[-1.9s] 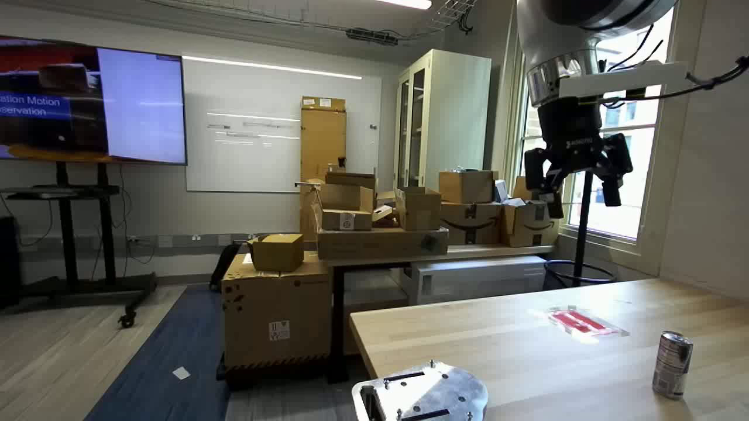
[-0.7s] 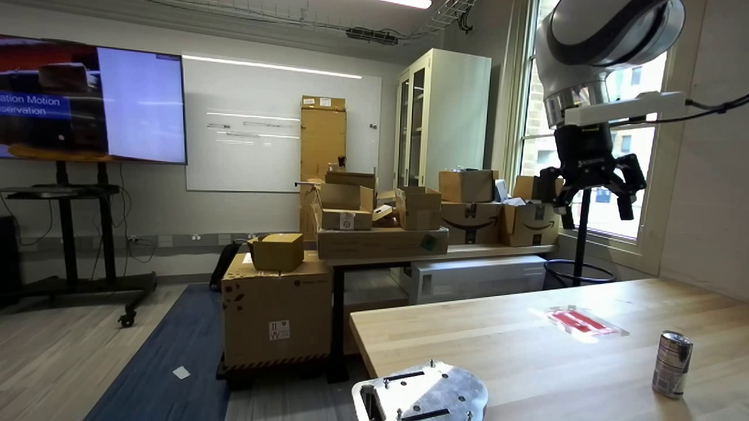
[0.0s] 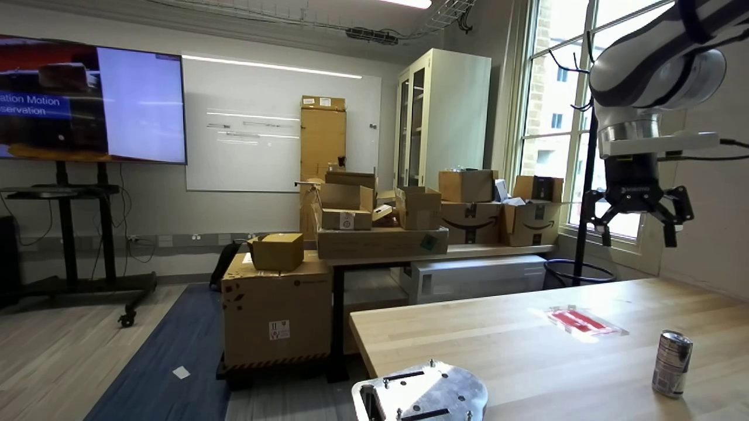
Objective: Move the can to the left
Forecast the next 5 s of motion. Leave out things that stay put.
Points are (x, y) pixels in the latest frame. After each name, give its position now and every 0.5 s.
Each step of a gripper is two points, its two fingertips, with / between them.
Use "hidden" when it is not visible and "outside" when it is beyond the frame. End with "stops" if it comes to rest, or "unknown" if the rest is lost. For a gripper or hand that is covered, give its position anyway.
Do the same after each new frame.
gripper: (668, 248)/(610, 248) (678, 279)/(620, 271) (679, 317)/(623, 306) (699, 335)/(643, 321) (706, 359)/(651, 339) (717, 362)/(662, 342) (697, 347)/(646, 328) (689, 351)/(639, 333) (691, 355)/(641, 338) (701, 360)/(650, 343) (690, 360)/(658, 349)

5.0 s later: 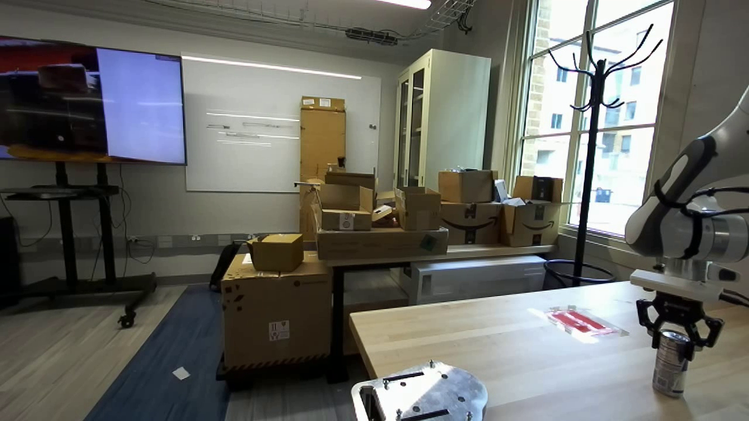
slim silver can: (672, 364) (663, 351) (594, 299) (510, 281) (440, 280) (434, 305) (430, 328) (431, 345) (433, 359) stops
gripper: (690, 360)/(658, 349) (683, 349)/(652, 339) (609, 295)/(582, 288) (525, 271)/(501, 270) (453, 267)/(430, 271) (438, 303)/(416, 308) (440, 313)/(419, 317) (438, 331)/(416, 334) (448, 345)/(425, 348) (463, 342)/(426, 345) (471, 323)/(434, 326)

